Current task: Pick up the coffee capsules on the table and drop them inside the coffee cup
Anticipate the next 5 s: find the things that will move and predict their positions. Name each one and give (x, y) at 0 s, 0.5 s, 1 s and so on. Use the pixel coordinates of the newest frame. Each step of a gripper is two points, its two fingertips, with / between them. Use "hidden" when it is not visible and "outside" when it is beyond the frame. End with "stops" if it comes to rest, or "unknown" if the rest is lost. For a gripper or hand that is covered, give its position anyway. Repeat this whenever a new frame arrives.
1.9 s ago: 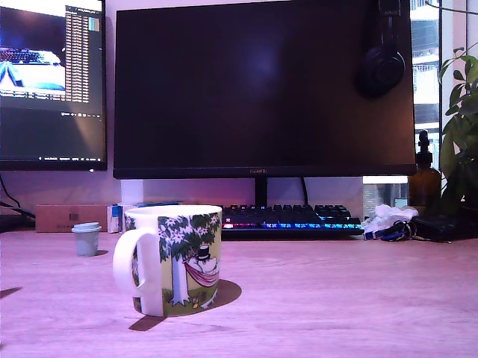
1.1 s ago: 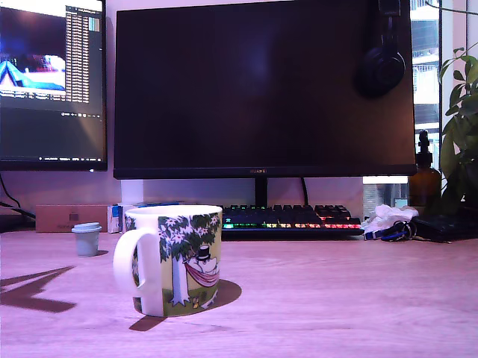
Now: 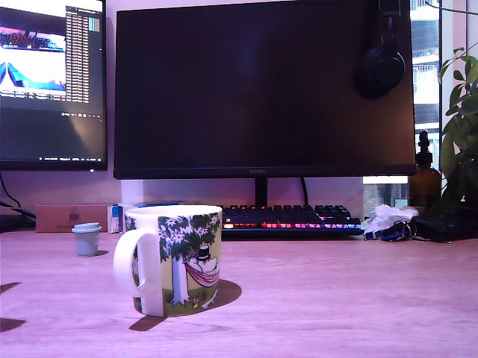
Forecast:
gripper: outside outside outside outside/(2, 181) outside/(19, 198) outside/(35, 224) (3, 254)/(53, 250) (39, 259)/(85, 257) (68, 242)/(109, 241) (81, 236)/(119, 234) (80, 250)/(118, 250)

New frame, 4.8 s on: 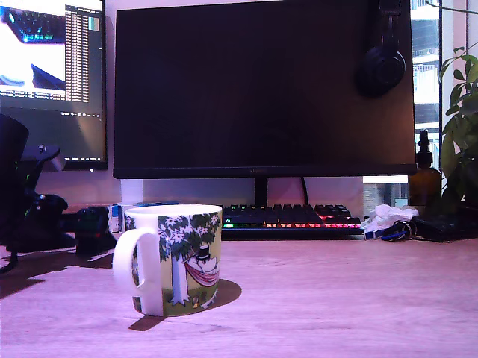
light blue coffee capsule: hidden hidden hidden hidden hidden hidden (92, 118) (119, 107) (141, 127) (155, 157) (164, 173)
gripper: (80, 247)/(118, 246) (86, 250)/(110, 251) (96, 250)/(108, 250) (91, 232)/(103, 230) (76, 173)/(88, 170) (74, 151)/(87, 146) (104, 148)/(116, 141) (134, 139)/(145, 131) (154, 160)/(166, 154) (169, 199)/(181, 194) (169, 201)/(182, 197)

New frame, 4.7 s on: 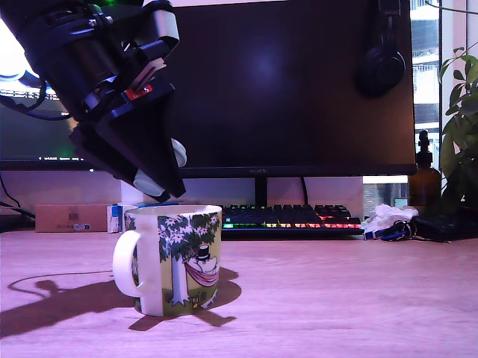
light blue coffee capsule: (161, 167) (166, 177) hidden hidden hidden hidden hidden hidden hidden hidden hidden
gripper: (169, 202)/(182, 197) (165, 204)/(184, 197) (156, 209)/(189, 196) (175, 182)/(183, 177) (142, 127)/(143, 127) (75, 177)/(75, 176) (52, 156)/(52, 156) (42, 137)/(42, 137) outside outside outside

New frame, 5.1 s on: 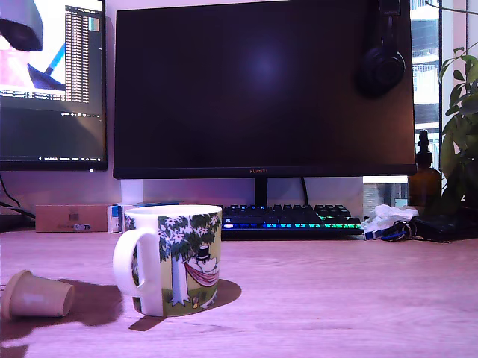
pink coffee capsule: (37, 296) (33, 301) (34, 299) (34, 299) (34, 301) (35, 297) (35, 297) (34, 300) (33, 294) (34, 234) (40, 200)
gripper: outside outside (5, 272)/outside (53, 250)/(36, 274) (59, 276)/(43, 303) (51, 303)/(32, 332) (39, 307)/(18, 335) (37, 311)/(25, 327) (33, 305)/(25, 320) (28, 276)/(23, 287) (48, 202)/(47, 207)

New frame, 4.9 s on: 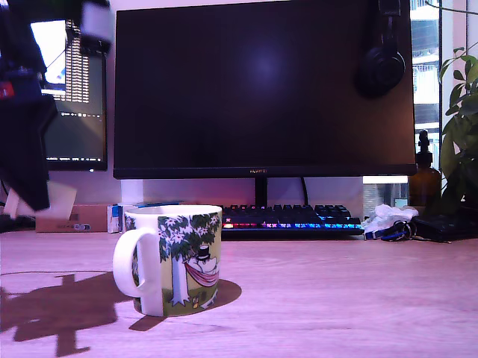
gripper: (46, 204)/(45, 209) (89, 188)/(92, 191) (23, 204)/(26, 205) outside outside outside outside outside outside outside outside

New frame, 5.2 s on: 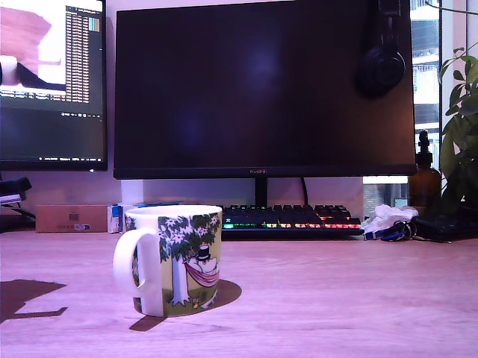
pink coffee capsule: hidden hidden hidden (1, 176) (24, 147) (69, 132) (135, 152) (161, 170) (170, 175) (170, 175) hidden
gripper: outside outside outside outside/(3, 191) (14, 156)/(35, 147) (92, 126)/(110, 118) (142, 167)/(158, 162) (178, 188)/(195, 185) (179, 188)/(196, 185) (177, 189)/(196, 185) (173, 196)/(214, 179)

